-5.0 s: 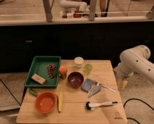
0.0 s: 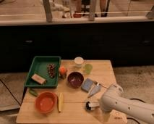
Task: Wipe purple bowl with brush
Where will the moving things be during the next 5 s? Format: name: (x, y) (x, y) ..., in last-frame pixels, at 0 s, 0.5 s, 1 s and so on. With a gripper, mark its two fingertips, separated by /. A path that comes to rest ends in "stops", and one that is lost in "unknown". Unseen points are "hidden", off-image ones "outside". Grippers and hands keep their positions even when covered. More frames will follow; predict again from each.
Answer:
white brush with black bristles: (99, 105) (98, 103) (98, 101) (97, 99) (97, 97) (96, 95) (96, 94) (96, 92) (95, 90) (95, 88) (94, 86)
robot's right gripper: (104, 120)/(98, 101) (104, 120)/(97, 101) (103, 120)/(98, 102) (103, 120)/(98, 103) (102, 117)/(99, 106) (101, 111)/(101, 109) (101, 107)/(100, 105) (99, 102)/(98, 101) (97, 97)/(97, 96) (96, 93)/(96, 91) (93, 88)/(93, 86)

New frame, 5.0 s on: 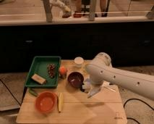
white brush with black bristles: (94, 86) (93, 84) (92, 83) (91, 82) (89, 80) (88, 79) (87, 77) (86, 76) (84, 74) (83, 73) (82, 71)
robot's right gripper: (93, 88)/(93, 86) (91, 84)/(90, 82) (88, 80)/(87, 79) (87, 77)/(87, 76) (85, 76)/(85, 75) (84, 75)/(84, 74) (83, 75)/(83, 74) (83, 74)/(82, 73) (82, 74)/(81, 73) stops

